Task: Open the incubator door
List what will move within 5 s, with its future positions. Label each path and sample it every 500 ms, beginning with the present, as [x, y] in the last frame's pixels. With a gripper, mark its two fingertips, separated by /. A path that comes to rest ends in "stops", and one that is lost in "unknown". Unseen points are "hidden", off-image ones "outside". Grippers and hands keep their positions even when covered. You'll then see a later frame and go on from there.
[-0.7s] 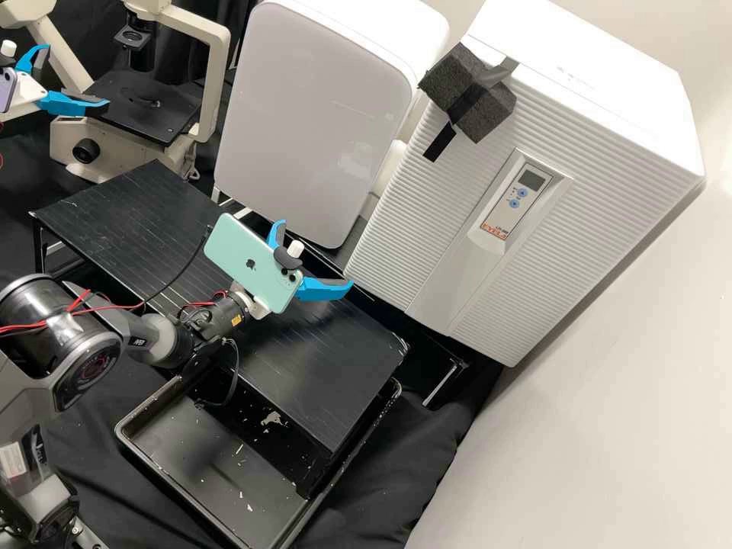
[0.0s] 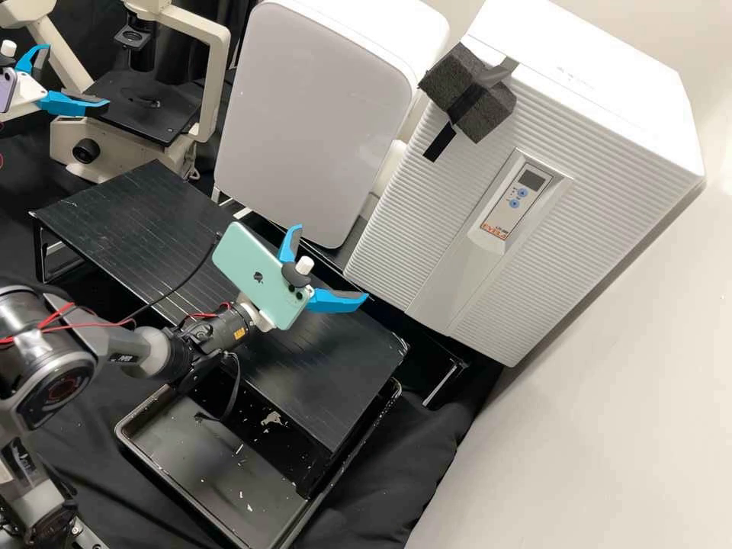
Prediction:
white ribbed incubator door: [508, 215] [508, 215] [508, 215] [508, 215] [508, 215] [508, 215] [508, 215] [508, 215] [506, 220] [504, 225] [506, 245]
robot's right gripper: [364, 294]/[298, 227] [415, 261]/[347, 183] [449, 246]/[384, 163] [448, 238]/[383, 160] [440, 220]/[410, 183] [439, 222]/[410, 184] [436, 222]/[406, 185] [436, 220]/[405, 184] [437, 223]/[404, 188] [421, 254]/[389, 213] [357, 275]/[327, 229]

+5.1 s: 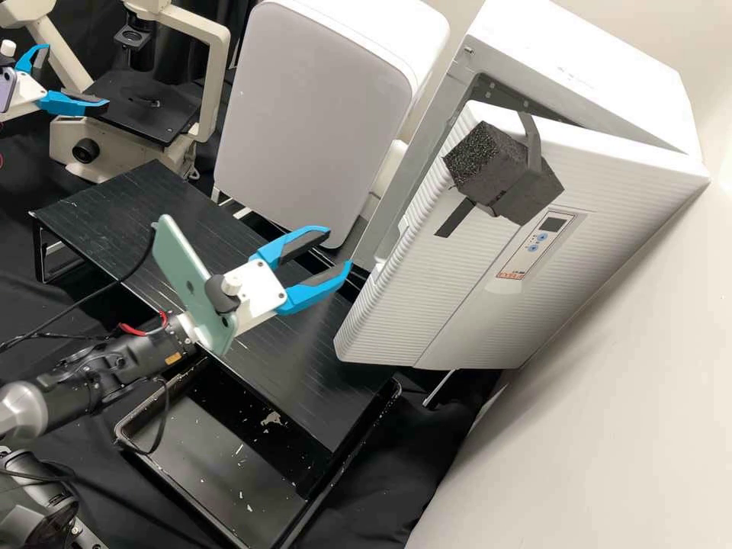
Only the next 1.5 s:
white ribbed incubator door: [506, 246] [506, 247] [509, 254] [533, 287]
robot's right gripper: [344, 271]/[311, 226] [356, 261]/[324, 220] [380, 287]/[356, 248] [398, 344]/[385, 298]

